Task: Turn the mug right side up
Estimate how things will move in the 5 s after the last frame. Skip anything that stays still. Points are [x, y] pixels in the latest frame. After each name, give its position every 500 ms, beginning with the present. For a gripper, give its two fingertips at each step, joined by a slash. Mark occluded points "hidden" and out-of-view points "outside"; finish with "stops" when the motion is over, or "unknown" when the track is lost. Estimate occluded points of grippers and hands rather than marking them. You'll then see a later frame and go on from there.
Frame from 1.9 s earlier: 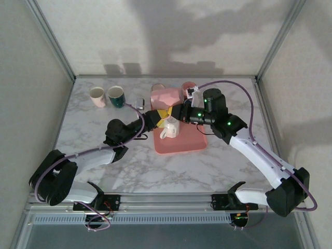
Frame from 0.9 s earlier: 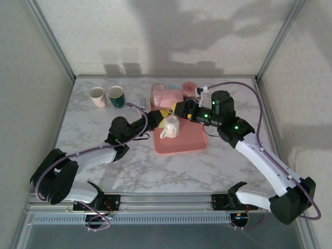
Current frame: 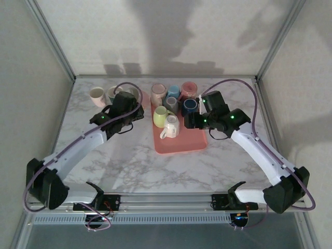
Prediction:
pink mug with white interior: [139, 99] hidden hidden hidden hidden [132, 93] stops
robot's left gripper: [138, 109]/[140, 108] [133, 107]/[135, 106] [136, 103]/[138, 103] [133, 102]/[135, 102] [128, 101]/[135, 101] [138, 112]/[146, 113] [156, 126]/[163, 131] [159, 130]/[166, 134] [162, 130]/[167, 133] [165, 130]/[167, 132] [165, 131]/[166, 132]
robot's right gripper: [187, 121]/[199, 121] [186, 121]/[198, 121] [183, 118]/[195, 118] [180, 113]/[191, 114] [182, 115]/[193, 116] [186, 120]/[198, 120] [188, 122]/[199, 122] [189, 123]/[200, 123] [189, 122]/[201, 123] stops

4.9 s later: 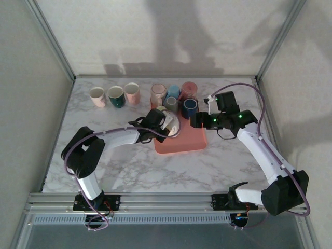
white mug: [171, 127] [164, 117] [157, 109] [153, 105] [149, 103] [147, 101] [144, 98] [142, 98] [144, 98] [153, 100] [176, 98]
robot's left gripper: [165, 130]/[167, 132] [164, 125]/[165, 126] [149, 117]/[151, 117] [148, 113]/[149, 113] [146, 113]/[147, 112] [144, 111]/[145, 110] [143, 108]/[143, 108] [141, 108]/[141, 107] [142, 110]/[142, 108] [144, 112]/[146, 110] [145, 109]/[149, 109]
robot's right gripper: [192, 122]/[203, 123] [190, 121]/[199, 122] [185, 118]/[190, 119] [177, 115]/[180, 117] [167, 112]/[170, 114] [161, 110]/[163, 112] [151, 111]/[152, 115] [148, 110]/[149, 111] [150, 111]/[150, 112] [157, 113]/[158, 113] [182, 109]/[183, 109]

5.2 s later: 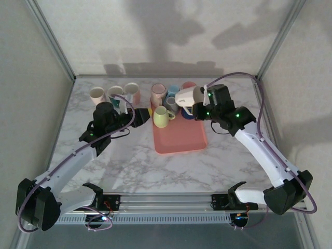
white mug: [189, 97] [207, 100] [212, 98] [215, 98] stops
robot's left gripper: [145, 110]/[151, 110] [147, 114]/[153, 115] [149, 116]/[155, 118] [153, 115]/[158, 118] [153, 116]/[159, 119] [151, 115]/[157, 117] [147, 114]/[153, 117] [139, 121]/[147, 122] [137, 122]/[145, 123] stops
robot's right gripper: [194, 109]/[196, 109] [212, 107]/[214, 107] [219, 99]/[221, 99] [218, 99]/[220, 98] [217, 102]/[219, 101] [215, 103]/[223, 100] [213, 105]/[222, 103] [183, 124]/[188, 117] [173, 124]/[174, 115] [169, 118]/[170, 108] [168, 120]/[169, 114]

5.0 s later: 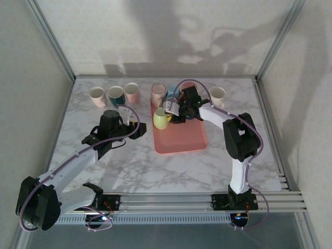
light green mug: [161, 118] [161, 118] [163, 119] [164, 119] [163, 109] [163, 98] [163, 94] [163, 93] [162, 93] [160, 92] [153, 94]
robot's left gripper: [138, 123]/[146, 125] [138, 124]/[146, 125] [138, 123]/[145, 125] [136, 122]/[144, 123] [137, 122]/[143, 122] [138, 122]/[142, 120] [138, 120]/[140, 118] [141, 120]/[140, 117] [144, 119]/[143, 115] [145, 117]/[144, 113] [147, 115]/[146, 110]
robot's right gripper: [168, 120]/[169, 114] [168, 120]/[169, 114] [170, 120]/[170, 118] [172, 122]/[172, 121] [171, 112]/[172, 111] [169, 105]/[170, 105] [169, 101]/[170, 101] [168, 102]/[169, 102] [167, 101]/[167, 102] [164, 100]/[165, 101] [158, 102]/[159, 103]

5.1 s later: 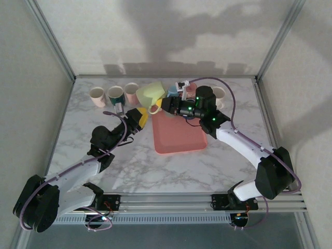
light green mug: [151, 94] [149, 94] [147, 94] [146, 94] [144, 96] [134, 101] hidden hidden hidden [106, 114] [106, 114]
robot's left gripper: [147, 114]/[145, 110] [149, 111]/[147, 108] [151, 109]/[150, 108] [151, 108]/[151, 107] [147, 105]/[148, 104] [137, 114]/[139, 113] [115, 116]/[117, 114] [109, 120]/[111, 119] [107, 122]/[109, 121] [107, 121]/[111, 120] [104, 119]/[111, 116]
robot's right gripper: [157, 103]/[158, 104] [153, 105]/[154, 105] [152, 104]/[152, 105] [151, 103]/[154, 105] [169, 105]/[176, 104] [184, 116]/[194, 114] [183, 118]/[193, 117] stops

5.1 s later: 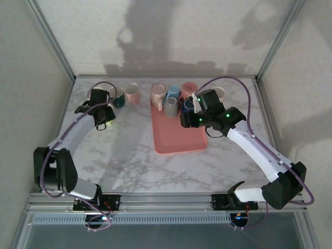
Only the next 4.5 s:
robot's left gripper: [102, 118]/[110, 115] [100, 124]/[109, 120] [103, 125]/[111, 121] [106, 127]/[114, 123] [114, 122]/[122, 119] [121, 121]/[128, 118] stops
robot's right gripper: [183, 120]/[194, 118] [185, 119]/[195, 117] [184, 119]/[195, 118] [182, 121]/[193, 120] [179, 116]/[189, 115] [162, 109]/[170, 108] [157, 103]/[165, 102] [157, 102]/[163, 101] [157, 101]/[162, 101] [158, 101]/[161, 101]

